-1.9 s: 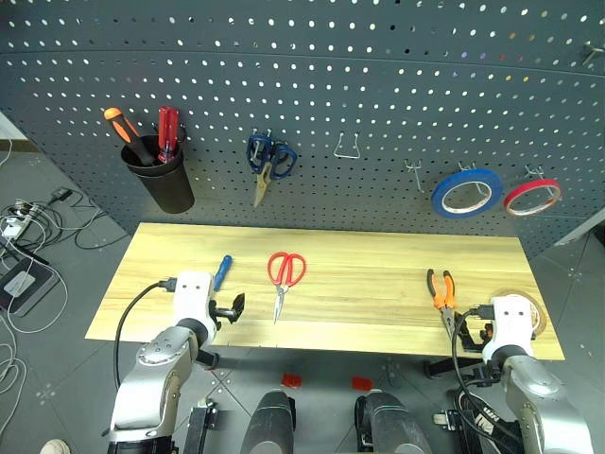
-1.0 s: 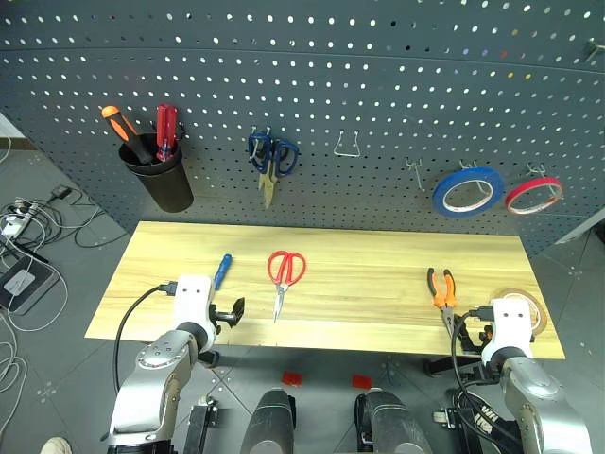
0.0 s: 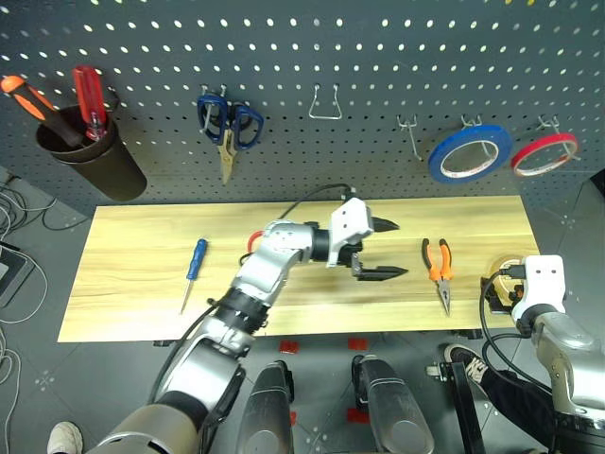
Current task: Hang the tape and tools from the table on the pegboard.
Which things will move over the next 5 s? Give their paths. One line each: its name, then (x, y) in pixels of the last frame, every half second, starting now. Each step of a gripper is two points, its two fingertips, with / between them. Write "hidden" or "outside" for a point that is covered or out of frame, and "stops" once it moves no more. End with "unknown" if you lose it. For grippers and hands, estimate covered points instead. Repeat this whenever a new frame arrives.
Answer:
yellow tape roll: (516, 280) (515, 267) (516, 262) (501, 248) (460, 213) (425, 180) (417, 176) (412, 177) (411, 168) (412, 159) (415, 157)
orange-handled pliers: (440, 272) (440, 262) (441, 258) (441, 264) (442, 279) (444, 292) (444, 292) (443, 291) (442, 284) (441, 278) (442, 273)
red-handled scissors: (268, 257) (261, 251) (259, 248) (263, 252) (272, 263) (281, 271) (282, 271) (279, 271) (276, 266) (274, 261) (274, 259)
blue screwdriver: (194, 272) (184, 268) (181, 266) (186, 268) (200, 273) (212, 277) (213, 276) (211, 277) (206, 274) (201, 270) (201, 269)
left gripper: (400, 227)/(408, 271) (426, 235)/(429, 281) (436, 238)/(436, 284) (420, 230)/(425, 274) (379, 217)/(397, 255) (351, 202)/(380, 236) (358, 199)/(386, 233) (355, 237)/(372, 278) (358, 253)/(371, 296) (364, 259)/(374, 303) (369, 257)/(379, 301)
right gripper: (484, 280)/(537, 278) (479, 267)/(530, 265) (489, 263)/(516, 262) (479, 254)/(487, 252) (432, 230)/(441, 224) (393, 206)/(403, 197) (382, 233)/(406, 209) (406, 262)/(451, 249) (417, 271)/(462, 261) (423, 270)/(460, 261) (427, 256)/(453, 251)

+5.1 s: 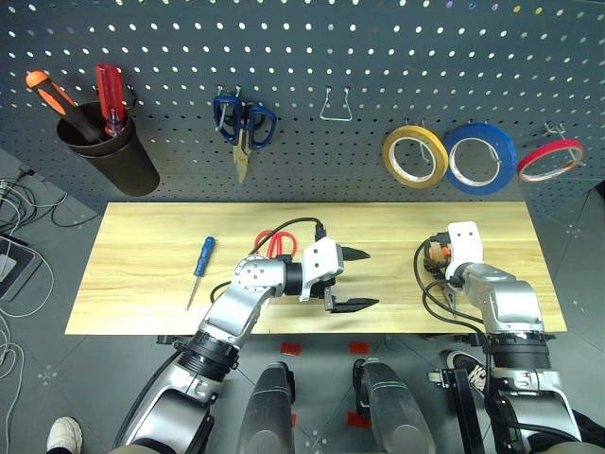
yellow tape roll: (415, 156) (409, 159) (428, 177) (428, 180) (428, 181) (428, 179) (425, 171) (429, 150) (429, 145) (428, 154) (427, 172)
orange-handled pliers: (442, 271) (379, 239) (352, 112) (360, 64) (370, 117) (365, 120) (357, 107) (353, 77) (350, 69) (354, 83) (360, 108)
red-handled scissors: (274, 259) (270, 262) (286, 268) (287, 270) (287, 270) (287, 269) (285, 264) (280, 251) (286, 248) (282, 224) (274, 189)
blue screwdriver: (200, 269) (199, 271) (217, 270) (219, 271) (219, 271) (219, 271) (214, 269) (204, 258) (201, 256) hidden hidden
left gripper: (371, 256)/(380, 301) (329, 237)/(354, 275) (281, 202)/(321, 225) (302, 166)/(339, 190) (310, 166)/(347, 193) (301, 198)/(339, 222) (265, 256)/(308, 270) (247, 268)/(290, 276) (270, 265)/(282, 268) (266, 243)/(272, 245) (252, 209)/(259, 212)
right gripper: (428, 253)/(452, 249) (358, 236)/(388, 219) (328, 109)/(371, 92) (336, 60)/(387, 42) (338, 93)/(385, 77) (352, 162)/(397, 141) (337, 272)/(362, 236) (327, 295)/(345, 253) (325, 293)/(344, 252) (330, 275)/(353, 235) (338, 251)/(367, 213)

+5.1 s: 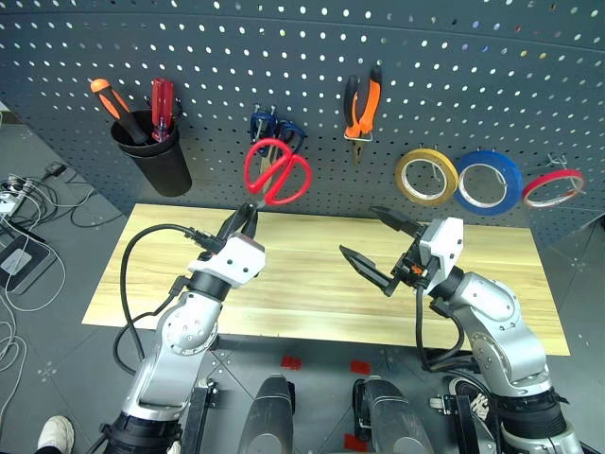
yellow tape roll: (426, 176) (426, 180) (427, 183) (430, 179) (436, 164) (443, 148) (442, 148) (446, 156) (451, 167) (455, 170) (453, 176)
orange-handled pliers: (361, 113) (362, 118) (364, 121) (366, 115) (368, 94) (369, 69) (368, 69) (378, 80) (387, 95) (391, 97) (391, 105)
red-handled scissors: (272, 183) (275, 171) (276, 164) (277, 152) (270, 135) (261, 115) (258, 116) (271, 121) (287, 129) (293, 131) (295, 136)
blue screwdriver: hidden hidden hidden hidden (215, 258) (209, 250) (208, 250) hidden (159, 52) (151, 53) (176, 106)
left gripper: (250, 202)/(256, 205) (246, 198)/(261, 205) (238, 200)/(263, 211) (205, 230)/(248, 242) (177, 248)/(225, 254) (193, 234)/(228, 239) (212, 233)/(224, 236) (194, 155)/(208, 157) (150, 39)/(167, 40) (143, 42)/(159, 42) (102, 57)/(179, 47)
right gripper: (339, 246)/(370, 208) (339, 241)/(370, 203) (340, 240)/(371, 203) (318, 262)/(344, 222) (289, 274)/(309, 229) (283, 272)/(304, 230) (290, 267)/(312, 225) (302, 233)/(330, 194) (301, 182)/(339, 146) (298, 168)/(338, 135) (302, 171)/(342, 137)

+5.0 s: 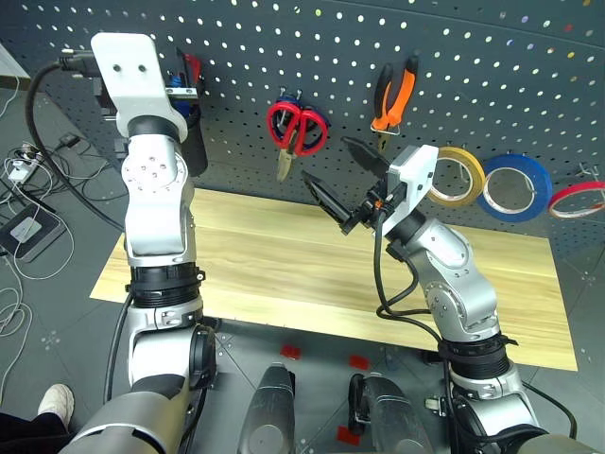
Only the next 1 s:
yellow tape roll: (453, 176) (444, 185) (437, 194)
orange-handled pliers: (391, 105) (386, 120) (379, 134)
red-handled scissors: (295, 136) (293, 150) (294, 162)
blue screwdriver: (176, 106) (197, 127) (204, 142)
left gripper: (102, 57)/(179, 47) (194, 128)/(266, 141) (214, 259)/(268, 265)
right gripper: (302, 171)/(342, 137) (354, 199)/(397, 173) (401, 267)/(452, 263)

